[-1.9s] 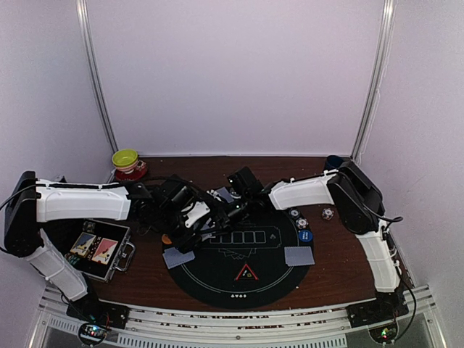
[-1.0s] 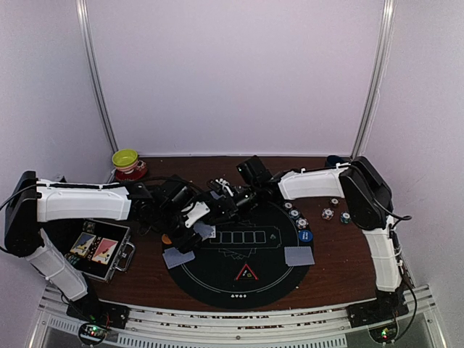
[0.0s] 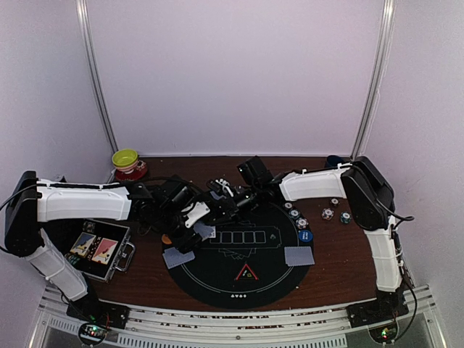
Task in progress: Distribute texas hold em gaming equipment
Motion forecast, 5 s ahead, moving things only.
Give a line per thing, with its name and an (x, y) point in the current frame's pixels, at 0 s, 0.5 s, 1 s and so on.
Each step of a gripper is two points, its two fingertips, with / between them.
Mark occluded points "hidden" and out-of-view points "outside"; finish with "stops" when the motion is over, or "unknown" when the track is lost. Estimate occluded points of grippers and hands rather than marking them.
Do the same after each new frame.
right gripper: (206, 222)/(211, 225) (207, 221)/(212, 224) (209, 220)/(214, 223) (215, 211)/(221, 220) (206, 224)/(215, 231) (200, 231)/(210, 236) (198, 233)/(207, 238) (198, 231)/(209, 237) (202, 227)/(211, 231) (206, 223)/(210, 226) (209, 222)/(213, 224)

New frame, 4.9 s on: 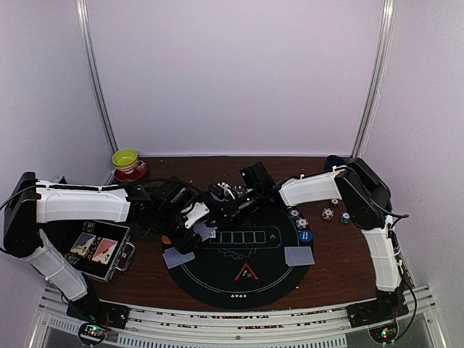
deck of blue-backed cards: (201, 231) (198, 233) (190, 232) (185, 230) (185, 228) stops
red diamonds playing card: (204, 230) (222, 205) (242, 193) hidden hidden hidden hidden hidden hidden hidden hidden
black clubs playing card: hidden (199, 232) (190, 231) (186, 229) (186, 227) stops
left gripper: (198, 235)/(196, 241) (196, 236)/(194, 243) (189, 236)/(187, 243) (185, 234)/(183, 241) (184, 232)/(182, 239) stops
right gripper: (207, 223)/(211, 226) (227, 199)/(230, 201) (246, 192)/(250, 195) (251, 209)/(255, 210) (238, 232)/(244, 233) (227, 248)/(234, 249) (225, 250)/(233, 251) (224, 250)/(232, 252) (223, 250)/(231, 252) (223, 250)/(234, 253) (223, 253)/(240, 255)

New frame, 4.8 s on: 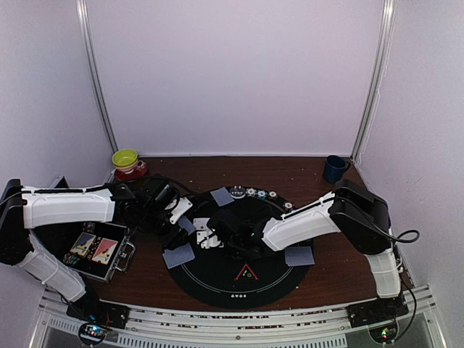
deck of blue-backed cards: (185, 225) (185, 225) (188, 226) (203, 227) (213, 230) (216, 231) (219, 233) (221, 234) (220, 235) stops
black clubs playing card: (186, 225) (186, 225) (188, 226) (204, 226) (214, 229) (218, 230) (222, 232) (224, 233) stops
left gripper: (184, 230)/(182, 236) (184, 230)/(182, 236) (187, 231)/(184, 237) (201, 231)/(199, 238) (211, 233)/(209, 240) (214, 235)/(212, 241) (217, 236)/(215, 243) (219, 237)/(217, 244) (218, 238)/(216, 245) stops
right gripper: (223, 250)/(239, 253) (223, 257)/(242, 258) (232, 234)/(250, 235) (234, 207)/(249, 215) (225, 209)/(230, 221) (223, 219)/(229, 228) (221, 230)/(229, 235) (221, 235)/(228, 238) (222, 232)/(229, 235) (223, 229)/(229, 233) (226, 226)/(230, 230)

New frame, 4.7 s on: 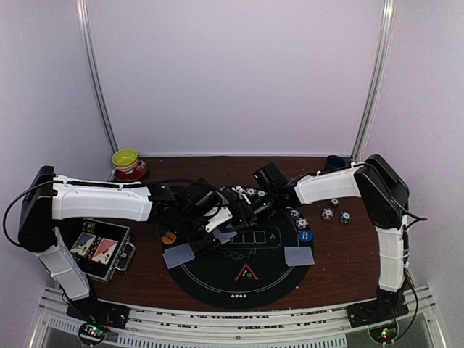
deck of blue-backed cards: (219, 236) (218, 238) (216, 239) (215, 240) (199, 236) (184, 227) (180, 224) stops
black clubs playing card: (224, 234) (225, 233) (227, 232) (228, 231) (254, 195) (262, 195) (257, 205) hidden hidden hidden hidden
left gripper: (217, 240)/(215, 246) (215, 241)/(213, 248) (213, 242)/(211, 249) (212, 243)/(210, 250) (197, 240)/(195, 246) (183, 231)/(181, 238) (179, 229)/(177, 235) stops
right gripper: (224, 228)/(229, 231) (227, 225)/(232, 229) (230, 223)/(234, 226) (233, 221)/(237, 224) (259, 190)/(262, 193) (264, 192)/(268, 194) (253, 213)/(258, 214) (245, 232)/(250, 233) (243, 238)/(249, 238) (241, 242)/(247, 242) (240, 244)/(246, 245)

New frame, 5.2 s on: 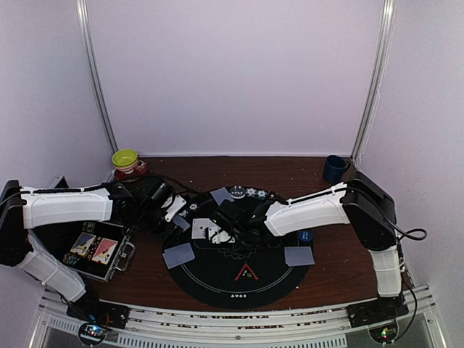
red and black triangular marker: (246, 273) (246, 273) (246, 273) (246, 273) (246, 273) (247, 272) (247, 263) (248, 257) hidden hidden hidden
right gripper: (239, 244)/(246, 246) (231, 249)/(248, 250) (236, 246)/(257, 246) (239, 258)/(260, 259) (242, 271)/(264, 273) (243, 276)/(265, 279) (241, 265)/(262, 269) (239, 259)/(258, 264) (234, 264)/(253, 269) stops

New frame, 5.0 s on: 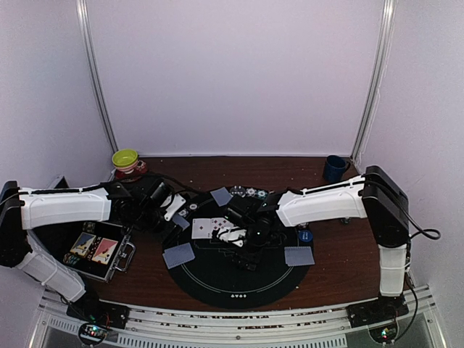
right gripper: (235, 264)/(254, 269) (236, 260)/(254, 265) (245, 245)/(264, 251) (260, 227)/(278, 232) (271, 229)/(288, 234) (275, 229)/(292, 234) (276, 229)/(294, 233) (278, 228)/(296, 233) (275, 219)/(295, 225) (255, 207)/(275, 211) (235, 199)/(254, 201)

